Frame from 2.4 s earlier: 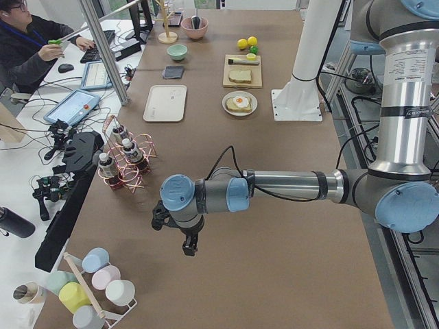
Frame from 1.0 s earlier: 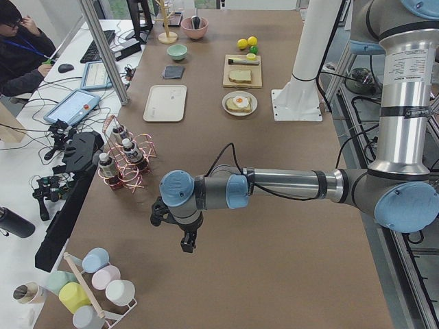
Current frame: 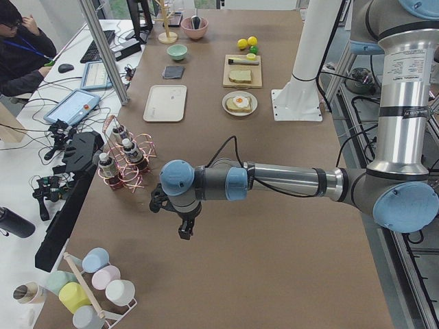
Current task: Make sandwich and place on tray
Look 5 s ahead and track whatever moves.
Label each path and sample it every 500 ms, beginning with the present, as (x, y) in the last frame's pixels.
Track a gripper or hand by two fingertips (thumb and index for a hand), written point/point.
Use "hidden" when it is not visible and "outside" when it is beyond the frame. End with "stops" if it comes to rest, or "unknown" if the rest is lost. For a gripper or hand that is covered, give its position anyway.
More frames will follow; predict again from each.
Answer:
hand on the right: (23, 24)/(21, 19) (21, 26)/(20, 21) (20, 28)/(18, 23) (20, 30)/(18, 25) (20, 32)/(18, 27) (19, 31)/(19, 25) (21, 31)/(21, 26) (27, 35)/(26, 30) (34, 38)/(31, 34) (39, 44)/(38, 40) (45, 52)/(46, 51)
robot's left gripper: (190, 234)/(198, 210) (178, 215)/(189, 192) (164, 193)/(178, 173) (167, 167)/(180, 151) (186, 144)/(195, 128) (205, 130)/(210, 115) (212, 125)/(217, 110) stops
robot's right gripper: (224, 6)/(224, 1) (220, 1)/outside (215, 2)/outside (214, 13)/(210, 8) (213, 28)/(211, 23) (220, 44)/(220, 39) (229, 58)/(230, 53) (238, 70)/(240, 65) (243, 72)/(244, 68) stops

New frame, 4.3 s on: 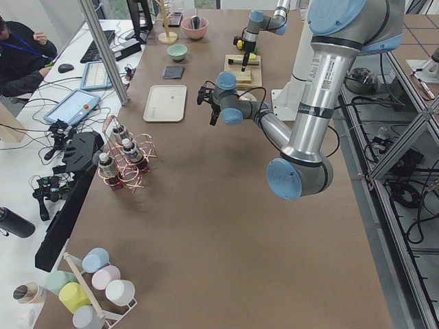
plain bread slice: (240, 76) (240, 76) (240, 76) (240, 76) (240, 76) (237, 75) (233, 73) (231, 76) (237, 90) (239, 96) (239, 99)
hand on the right: (37, 40)/(34, 36) (42, 48)/(42, 46) (48, 57)/(50, 57) (51, 62)/(55, 64) stops
robot's right gripper: (243, 72)/(244, 68) (244, 72)/(245, 68) (245, 73)/(246, 69) (246, 74)/(247, 71) (247, 74)/(248, 72) (244, 68)/(244, 68) (240, 61)/(240, 61) (238, 70)/(238, 70) (244, 87)/(244, 87) (247, 90)/(247, 90) (247, 91)/(247, 91)

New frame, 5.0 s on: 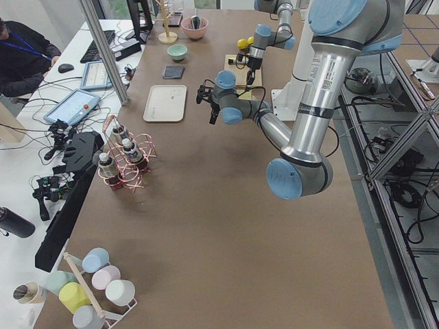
robot's left gripper: (212, 123)/(216, 108) (212, 123)/(216, 108) (213, 122)/(217, 107) (217, 120)/(220, 105) (218, 118)/(221, 103) (225, 119)/(228, 105) (233, 122)/(235, 110) (240, 121)/(242, 112) (241, 118)/(242, 112) (241, 118)/(241, 114) (238, 116)/(238, 115)
robot's right gripper: (247, 91)/(247, 91) (245, 91)/(244, 89) (228, 77)/(228, 72) (209, 52)/(208, 45) (210, 19)/(207, 11) (222, 4)/outside outside stops

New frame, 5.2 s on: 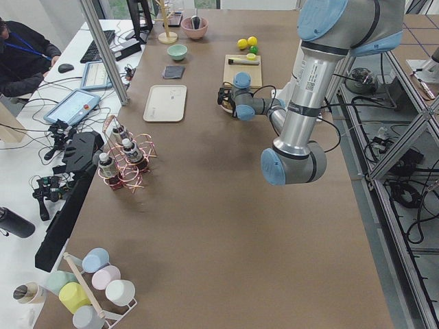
plain bread slice: (235, 97) (210, 96) (185, 95) (168, 94) (164, 93) stops
round white plate: (235, 101) (211, 100) (186, 98) (169, 97) (164, 95) (164, 98) stops
bread slice with fried egg: (235, 101) (210, 100) (185, 99) (168, 98) (164, 96) (164, 98) stops
long reacher stick with green handle: (74, 31) (74, 31) (74, 31) (74, 31) (74, 31) (74, 31) (74, 31) (73, 32) (70, 35) (67, 38) (60, 38)
hand on the right: (51, 64)/(54, 66) (51, 64)/(54, 66) (51, 64)/(54, 66) (51, 64)/(54, 66) (51, 64)/(54, 66) (51, 64)/(54, 66) (51, 64)/(54, 66) (53, 61)/(56, 62) (56, 55)/(60, 55) (59, 49)/(65, 48) (55, 38)/(59, 34)
robot's left gripper: (235, 115)/(235, 114) (216, 113)/(216, 113) (183, 113)/(183, 112) (165, 108)/(165, 108) (161, 106)/(161, 106) (161, 108)/(163, 103) (167, 112)/(172, 99) (187, 123)/(192, 108) (202, 158)/(208, 142) (202, 205)/(212, 185) (192, 225)/(205, 203)

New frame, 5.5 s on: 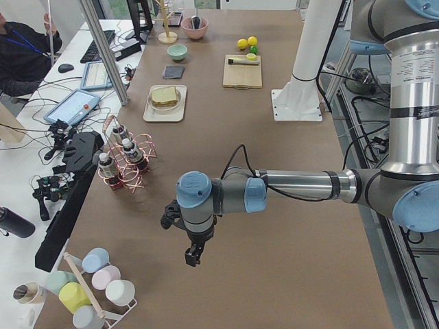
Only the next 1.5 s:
long reacher stick with green handle: (51, 34) (39, 36) stops
hand on the right: (46, 23)/(47, 15) (33, 26)/(29, 19) (59, 33)/(61, 28) (81, 39)/(89, 34)
robot's left gripper: (197, 260)/(209, 236) (205, 273)/(216, 247) (211, 270)/(218, 243) (214, 274)/(219, 246)

